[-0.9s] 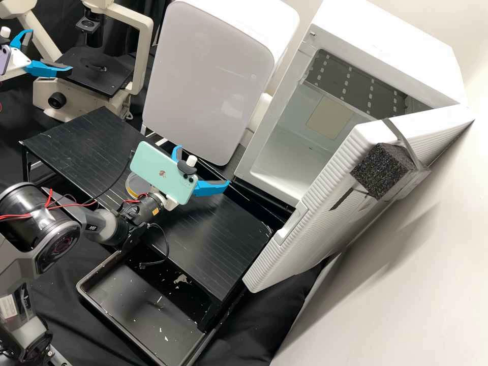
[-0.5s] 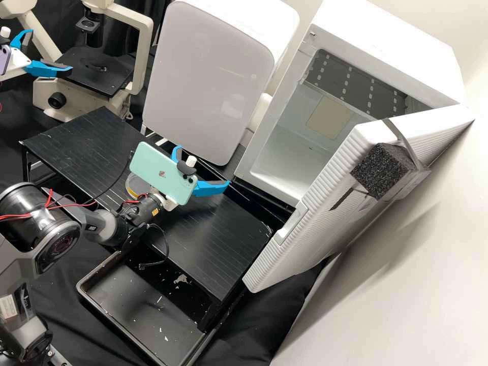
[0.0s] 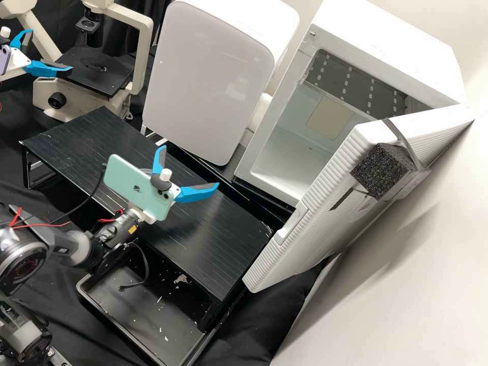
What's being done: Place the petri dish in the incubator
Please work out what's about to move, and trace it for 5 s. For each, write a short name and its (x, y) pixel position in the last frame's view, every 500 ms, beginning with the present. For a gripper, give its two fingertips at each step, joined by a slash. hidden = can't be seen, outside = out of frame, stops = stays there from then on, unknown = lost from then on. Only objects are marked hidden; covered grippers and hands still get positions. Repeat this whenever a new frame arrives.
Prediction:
clear round petri dish: (146, 185) (146, 185) (146, 185) (146, 185) (146, 185) (146, 185) (148, 185) (150, 185) (158, 186) (205, 196) (261, 204)
robot's right gripper: (216, 188)/(163, 151) (188, 194)/(131, 161) (185, 197)/(129, 164) (173, 192)/(113, 164) (180, 201)/(123, 170) (176, 195)/(134, 172) (173, 194)/(131, 172) (175, 193)/(133, 170) (175, 194)/(133, 171) (225, 208)/(188, 176) (280, 222)/(249, 184)

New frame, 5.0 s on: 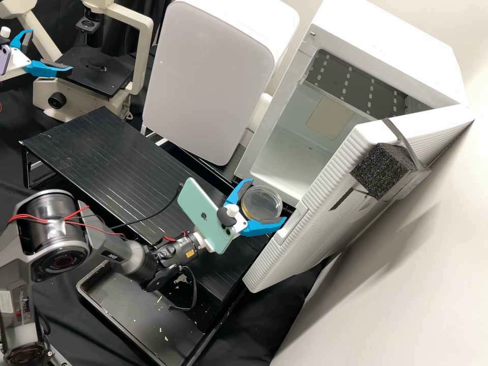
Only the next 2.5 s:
clear round petri dish: (261, 204) (283, 188) (298, 185) (303, 181) stops
robot's right gripper: (280, 222)/(249, 184) (303, 200)/(272, 167) (320, 202)/(292, 168) (325, 196)/(297, 163) (325, 197)/(290, 158) (324, 201)/(285, 159)

